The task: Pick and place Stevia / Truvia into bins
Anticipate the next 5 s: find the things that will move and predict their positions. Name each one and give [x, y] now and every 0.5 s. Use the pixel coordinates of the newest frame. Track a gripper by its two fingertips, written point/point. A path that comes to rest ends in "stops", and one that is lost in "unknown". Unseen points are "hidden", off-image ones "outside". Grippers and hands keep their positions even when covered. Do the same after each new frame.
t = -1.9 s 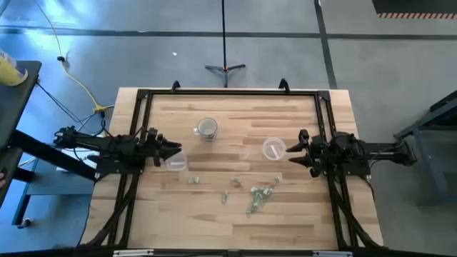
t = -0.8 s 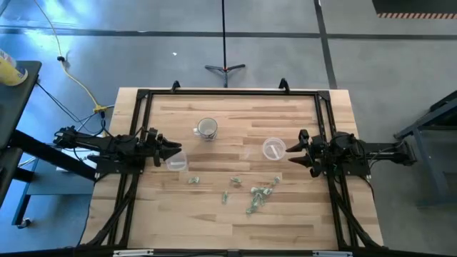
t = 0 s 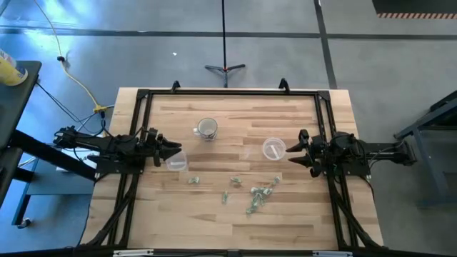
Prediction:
robot's left gripper: [181, 145]/[181, 150] [181, 145]/[181, 150] [181, 145]/[181, 150] [180, 138]/[177, 137] [181, 134]/[175, 137] [199, 155]/[197, 162] [186, 171]/[184, 178] [182, 161]/[183, 170] stops
robot's right gripper: [288, 160]/[286, 152] [288, 160]/[286, 152] [288, 160]/[286, 152] [289, 158]/[287, 151] [300, 127]/[296, 125] [288, 128]/[285, 125] [255, 160]/[258, 157] [249, 173]/[252, 166] [242, 180]/[242, 172] [232, 183]/[233, 176] [233, 185]/[234, 178]

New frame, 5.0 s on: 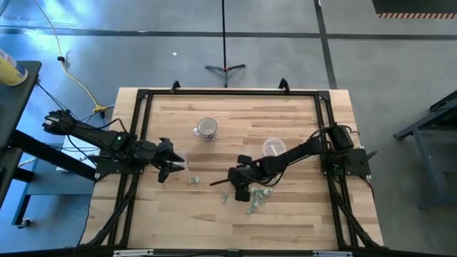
robot's left gripper: [185, 161]/[185, 169] [185, 160]/[185, 169] [185, 160]/[185, 168] [185, 159]/[186, 167] [184, 162]/[185, 169] [183, 162]/[184, 169] [183, 161]/[184, 169] [183, 162]/[184, 170] [184, 167]/[183, 176] [192, 176]/[190, 186] [192, 176]/[191, 185]
robot's right gripper: [233, 185]/[234, 178] [234, 183]/[234, 178] [231, 178]/[231, 178] [225, 166]/[225, 166] [226, 162]/[226, 162] [257, 152]/[257, 152] [266, 150]/[270, 146] [272, 149]/[278, 142] [260, 161]/[264, 153] [259, 164]/[263, 157] [260, 164]/[264, 157]

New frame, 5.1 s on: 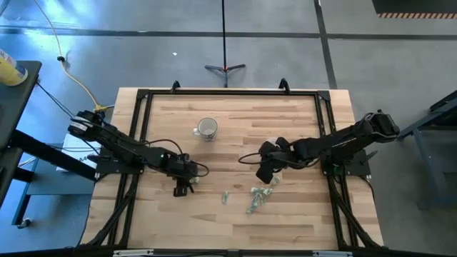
round clear plastic cup: [274, 148] [274, 148] [274, 148] [274, 148] [274, 148] [274, 148] [274, 148] [270, 150] [265, 151] [260, 153] [255, 154]
green sweetener packet: hidden hidden hidden hidden [273, 150] [273, 150] [273, 150] [270, 151] [265, 152] [261, 153] [255, 154]
green sweetener packet: [193, 180] [194, 180] [194, 180] hidden hidden hidden [271, 152] [268, 154] [263, 156] [258, 158] [254, 160]
robot's left gripper: [192, 177]/[191, 186] [196, 176]/[195, 182] [196, 179]/[196, 181] [221, 171]/[220, 172] [263, 145]/[262, 147] [274, 142]/[274, 145] [269, 146]/[270, 149] [250, 156]/[250, 158] [248, 151]/[249, 155] [233, 156]/[234, 158] [219, 176]/[219, 178]
robot's right gripper: [260, 164]/[264, 158] [260, 164]/[264, 158] [260, 164]/[264, 159] [263, 158]/[268, 153] [297, 151]/[301, 145] [301, 150]/[305, 144] [303, 149]/[307, 144] [293, 149]/[294, 149] [285, 144]/[285, 144] [269, 150]/[269, 150] [262, 159]/[262, 157]

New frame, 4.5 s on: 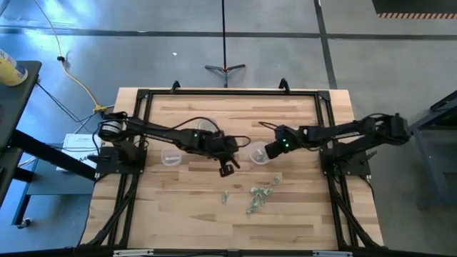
round clear plastic cup: [260, 153] [255, 154] [250, 156] stops
green sweetener packet: [261, 153] [255, 154] [250, 155] [248, 156] [248, 156] [248, 156] [248, 156] hidden hidden hidden hidden
green sweetener packet: [258, 158] [254, 160] [249, 161] [247, 162] [247, 162] [247, 162] [247, 162] hidden hidden hidden hidden
robot's left gripper: [233, 156]/[234, 158] [219, 176]/[219, 178] [214, 194]/[214, 198] [219, 190]/[225, 197] [220, 187]/[228, 194] [221, 193]/[230, 199] [226, 199]/[228, 201] [242, 175]/[243, 176] [248, 149]/[249, 151] [250, 158]/[250, 159] [249, 156]/[250, 157]
robot's right gripper: [269, 150]/[269, 150] [262, 159]/[262, 157] [264, 180]/[264, 169] [286, 189]/[287, 175] [294, 182]/[298, 170] [294, 181]/[298, 169] [295, 181]/[299, 169] [295, 177]/[299, 166] [296, 172]/[302, 162] [297, 177]/[301, 166] [297, 176]/[301, 166]

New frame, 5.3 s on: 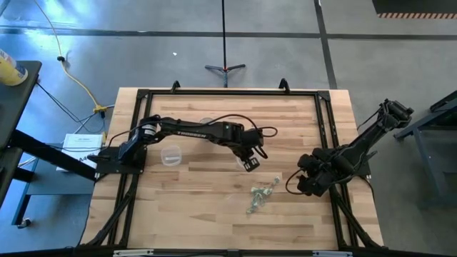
green sweetener packet: [276, 181] [276, 181] [276, 181] hidden hidden hidden hidden [249, 159] stops
robot's left gripper: [250, 155]/[250, 156] [248, 154]/[252, 161] [242, 162]/[248, 173] [235, 174]/[240, 182] [229, 174]/[232, 178] [230, 162]/[232, 165] [211, 156]/[213, 158] [227, 170]/[229, 177] [253, 193]/[253, 201] [254, 187]/[255, 194] [255, 186]/[255, 193]
robot's right gripper: [297, 176]/[301, 166] [288, 184]/[288, 171] [282, 185]/[279, 174] [278, 189]/[273, 178] [274, 180]/[273, 178] [267, 168]/[266, 168] [249, 159]/[249, 157] [268, 165]/[267, 154] [288, 179]/[289, 167] [295, 182]/[297, 170] [295, 181]/[298, 169]

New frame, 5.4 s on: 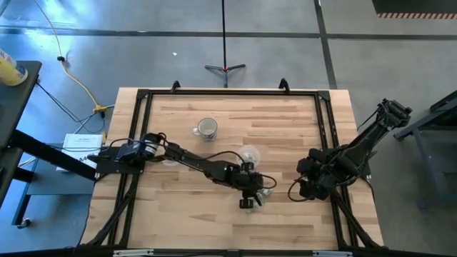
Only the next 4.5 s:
robot's left gripper: [258, 186]/[258, 193] [255, 184]/[255, 191] [257, 187]/[257, 194] [255, 189]/[255, 190] [259, 167]/[259, 169] [250, 155]/[251, 159] [246, 163]/[248, 177] [241, 184]/[245, 196] [232, 185]/[237, 195] [247, 169]/[251, 180]
robot's right gripper: [295, 180]/[298, 169] [295, 180]/[298, 169] [295, 178]/[298, 167] [295, 178]/[298, 167] [293, 173]/[297, 162] [293, 172]/[296, 160] [285, 189]/[283, 177] [274, 199]/[270, 188] [268, 194]/[266, 187] [276, 184]/[276, 183]

